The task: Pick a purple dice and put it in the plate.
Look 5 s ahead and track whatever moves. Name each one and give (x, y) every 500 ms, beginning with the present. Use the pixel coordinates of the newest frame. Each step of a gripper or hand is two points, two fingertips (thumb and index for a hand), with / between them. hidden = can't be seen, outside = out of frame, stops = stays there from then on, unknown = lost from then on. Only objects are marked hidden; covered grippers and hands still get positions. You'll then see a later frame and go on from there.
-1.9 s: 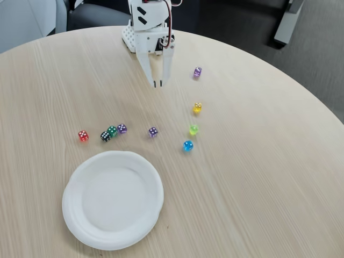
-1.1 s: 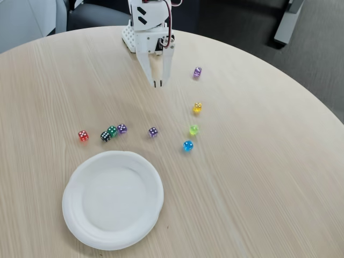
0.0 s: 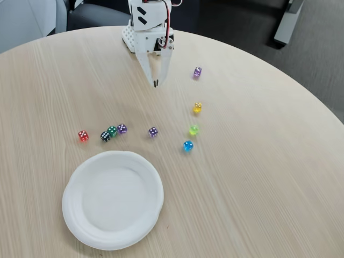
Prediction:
gripper: (154, 86)/(154, 86) (153, 92)/(153, 92) (155, 103)/(155, 103) (131, 101)/(131, 101) (148, 103)/(148, 103) (182, 108)/(182, 108) (202, 102)/(202, 102) (241, 109)/(241, 109) (241, 123)/(241, 123) (206, 113)/(206, 113) (172, 112)/(172, 112)

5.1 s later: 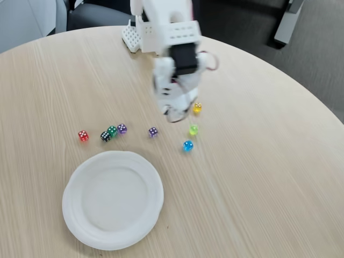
dark purple die: (153, 132) (153, 132) (153, 132) (153, 133) (154, 136) (152, 137) (143, 142) (139, 145) stops
gripper: (165, 113)/(165, 113) (152, 125)/(152, 125) (151, 121)/(151, 121) (150, 119)/(159, 129) (144, 119)/(160, 135) (130, 118)/(146, 137) (127, 119)/(139, 139) (126, 112)/(137, 133) (126, 112)/(138, 132) (119, 110)/(129, 131) (116, 110)/(125, 130)

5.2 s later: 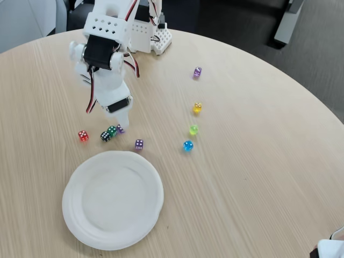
purple die: (121, 128) (118, 125) (118, 125) (118, 125) (117, 124) (117, 124) (115, 122) (115, 122) (112, 119) (136, 119) (168, 128)
gripper: (116, 110)/(125, 128) (116, 110)/(120, 118) (116, 110)/(129, 130) (115, 115)/(126, 137) (115, 116)/(123, 134) (115, 116)/(120, 126) (115, 116)/(119, 124) (115, 116)/(117, 120) (115, 116)/(116, 119) (131, 117)/(133, 120) (167, 124)/(170, 126)

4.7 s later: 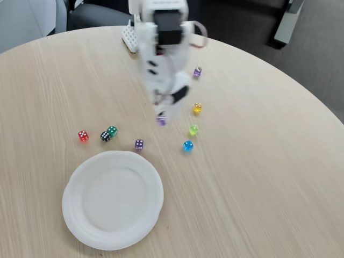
purple die: (162, 120) (172, 134) (182, 156) (174, 146) (148, 144) (140, 165) (138, 190) (127, 205) (117, 215) stops
human hand: outside outside outside outside (304, 257)/(284, 256) (295, 256)/(273, 252) (284, 254)/(261, 247) outside outside outside outside
gripper: (158, 117)/(161, 120) (171, 132)/(174, 134) (182, 155)/(186, 156) (173, 145)/(176, 148) (153, 142)/(156, 145) (132, 147)/(134, 149) (130, 165)/(137, 172) (131, 142)/(131, 142) (134, 63)/(134, 63) (136, 70)/(139, 70) (138, 85)/(139, 85)

